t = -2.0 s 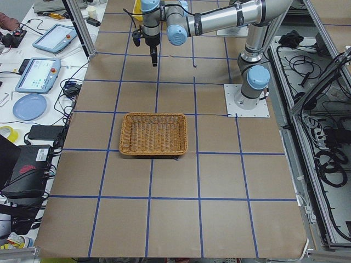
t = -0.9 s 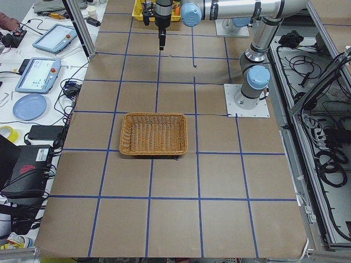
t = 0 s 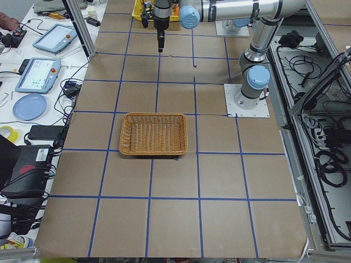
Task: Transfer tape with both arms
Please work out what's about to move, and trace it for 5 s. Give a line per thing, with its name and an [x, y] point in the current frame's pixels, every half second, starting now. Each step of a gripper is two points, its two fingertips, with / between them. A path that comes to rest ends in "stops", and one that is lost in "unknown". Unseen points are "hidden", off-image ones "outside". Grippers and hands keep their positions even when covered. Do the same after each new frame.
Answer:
robot's right gripper: outside outside outside outside outside outside outside [158, 1]/outside [161, 7]/[158, 4] [160, 6]/[159, 5] outside

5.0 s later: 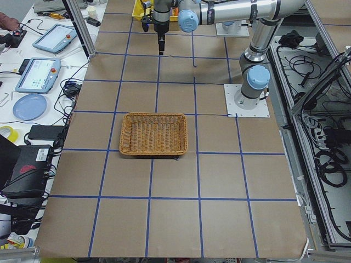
yellow tape roll: hidden hidden [140, 23] [140, 30] [139, 40] [138, 50] [137, 54] stops
robot's left gripper: [161, 56]/[160, 45] [161, 56]/[160, 45] [161, 56]/[160, 45] [161, 56]/[161, 45] [160, 57]/[159, 46] [159, 57]/[159, 47] [158, 60]/[158, 49] [143, 62]/[143, 51] [135, 59]/[136, 47] [137, 60]/[138, 49] [137, 62]/[137, 52]
robot's right gripper: outside outside [142, 16]/[142, 15] [134, 34]/[133, 32] [136, 49]/[136, 47] [137, 50]/[137, 47] [138, 34]/[137, 25] [155, 8]/[153, 0] [169, 1]/outside outside outside

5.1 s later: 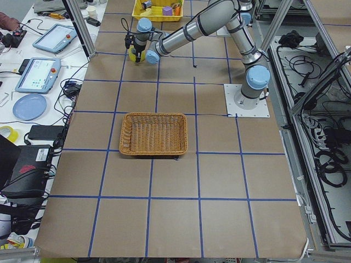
yellow tape roll: [137, 54] [136, 51] [132, 62] [128, 75] [133, 94] [145, 116] [155, 136] [155, 135] stops
robot's left gripper: [137, 63]/[137, 53] [137, 60]/[137, 57] [130, 57]/[130, 55] [122, 78]/[123, 75] [135, 114]/[136, 111] [155, 146]/[156, 142] [155, 146]/[155, 142] [154, 142]/[154, 136] [152, 126]/[152, 112] [150, 82]/[149, 69] [152, 53]/[155, 41]

